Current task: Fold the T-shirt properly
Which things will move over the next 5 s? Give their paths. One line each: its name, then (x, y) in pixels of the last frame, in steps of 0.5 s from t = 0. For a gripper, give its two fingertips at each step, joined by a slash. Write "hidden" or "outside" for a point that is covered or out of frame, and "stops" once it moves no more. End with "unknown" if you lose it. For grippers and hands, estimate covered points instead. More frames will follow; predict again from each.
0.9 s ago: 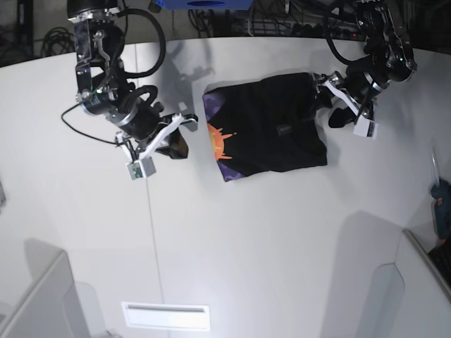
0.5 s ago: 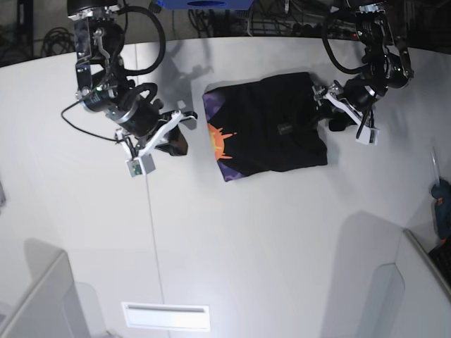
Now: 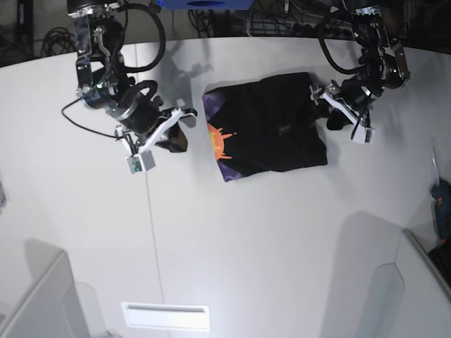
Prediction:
black T-shirt with orange and purple print: (266, 125) (260, 124) (251, 119) (240, 115) (226, 115) (215, 114) (209, 111) (204, 109) (205, 110) stops
robot's left gripper: (328, 127)/(302, 125) (299, 121)/(295, 120) (298, 124)/(296, 123) (278, 139)/(277, 136) (247, 167)/(248, 163) (213, 150)/(214, 146) (197, 154)/(197, 150) (197, 154)/(198, 151) (202, 156)/(203, 152) (200, 166)/(203, 155) (186, 223)/(188, 192)
robot's right gripper: (181, 155)/(181, 155) (181, 154)/(181, 154) (132, 150)/(132, 150) (125, 143)/(125, 143) (96, 120)/(95, 120) (102, 90)/(102, 90) (123, 93)/(122, 93) stops

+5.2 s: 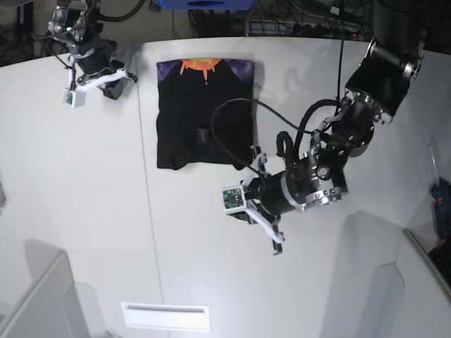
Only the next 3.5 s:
robot's left gripper: (228, 215)/(228, 214) (291, 176)/(291, 176) (321, 111)/(321, 111) (338, 65)/(338, 65) (354, 13)/(354, 13) outside outside (308, 1)/(308, 1)
robot's right gripper: (112, 101)/(112, 101) (98, 112)/(98, 112) (88, 82)/(87, 82) (75, 30)/(75, 31) outside outside outside outside

